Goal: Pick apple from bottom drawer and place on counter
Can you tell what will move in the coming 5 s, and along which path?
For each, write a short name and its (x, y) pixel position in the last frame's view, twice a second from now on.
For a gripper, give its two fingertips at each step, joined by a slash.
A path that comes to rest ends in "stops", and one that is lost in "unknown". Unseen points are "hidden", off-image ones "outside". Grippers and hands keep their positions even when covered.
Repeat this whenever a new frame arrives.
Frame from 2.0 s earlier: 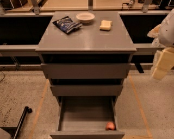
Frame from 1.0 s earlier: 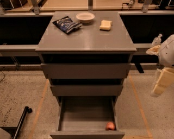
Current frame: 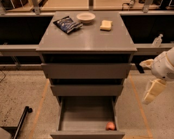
robot gripper: (145, 103)/(140, 64) (134, 110)/(131, 76) (130, 113)/(129, 82) (128, 116)/(128, 86) (124, 118)/(126, 91) (124, 119)/(126, 92) (122, 118)/(124, 94) (119, 119)/(120, 96) (118, 120)/(118, 98) (119, 121)/(121, 101) (120, 122)/(124, 103)

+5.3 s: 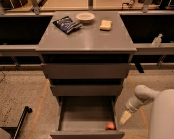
robot gripper: (121, 123)/(126, 105) (119, 123)/(124, 105) (117, 123)/(122, 105) (114, 125)/(117, 107) (110, 126)/(113, 109) (107, 127)/(110, 111) (106, 128)/(110, 112) (106, 129)/(110, 113) (108, 130)/(111, 115) (107, 129)/(110, 115) (107, 128)/(110, 117)

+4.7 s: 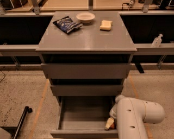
red apple: (111, 125) (110, 127) (110, 128) (110, 129) (110, 128) (110, 126) (110, 128) (109, 125) (109, 125) (109, 129) (110, 129)
robot gripper: (107, 129)/(110, 115) (108, 127)/(110, 118) (108, 125)/(109, 121) (109, 126)/(110, 123) (110, 127)/(110, 124) (109, 128)/(109, 120) (108, 133)/(110, 116) (107, 134)/(109, 116) (106, 135)/(108, 119) (106, 136)/(107, 121) (105, 136)/(107, 122)

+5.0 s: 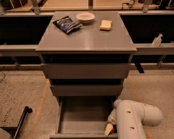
robot gripper: (105, 136)/(107, 122) (106, 134)/(108, 123) (107, 132)/(108, 125) (108, 129)/(109, 127) (109, 129)/(109, 126) (109, 129)/(109, 125) (108, 129)/(107, 123) (108, 133)/(109, 117) (108, 134)/(110, 117) (106, 134)/(107, 120) (106, 133)/(106, 124)

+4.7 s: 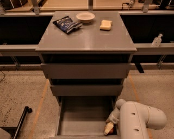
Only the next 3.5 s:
red apple: (109, 130) (108, 131) (108, 131) (108, 130) (108, 128) (108, 125) (109, 124) (106, 117)
robot gripper: (105, 134)/(106, 122) (106, 133)/(106, 125) (106, 132)/(105, 128) (107, 131)/(106, 126) (107, 128)/(106, 122) (107, 126)/(107, 119) (110, 123)/(110, 118) (114, 120)/(114, 118)

